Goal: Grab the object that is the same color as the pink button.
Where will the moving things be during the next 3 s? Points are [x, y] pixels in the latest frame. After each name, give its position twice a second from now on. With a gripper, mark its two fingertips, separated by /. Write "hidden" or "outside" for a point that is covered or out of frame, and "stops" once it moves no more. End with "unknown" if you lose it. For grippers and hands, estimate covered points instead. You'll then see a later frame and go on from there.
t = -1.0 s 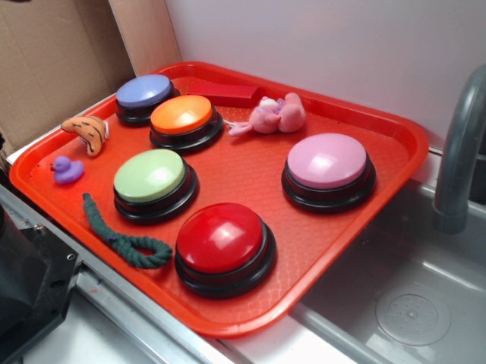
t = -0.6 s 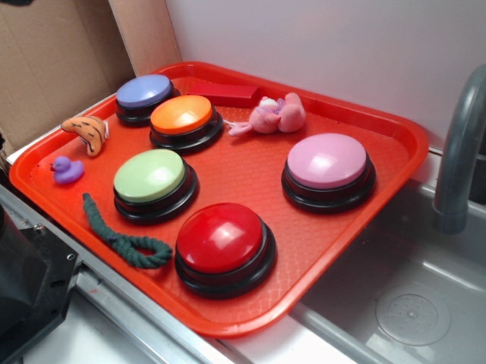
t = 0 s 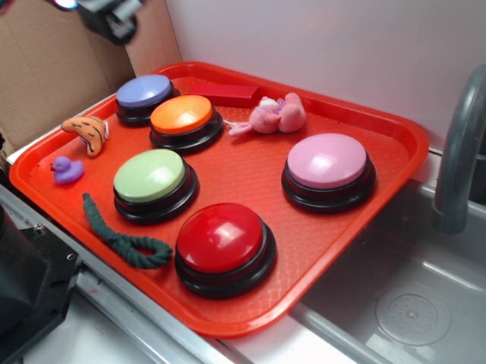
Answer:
pink plush bunny: [274, 117] [274, 117] [274, 117] [281, 117] [261, 106] [200, 80] [140, 53]
robot's right gripper: [85, 12]/[127, 37] [188, 51]/[221, 85] [237, 97]/[266, 129] [267, 118]/[292, 147] [275, 122]/[295, 143] [239, 107]/[262, 121] [130, 73]/[159, 78]

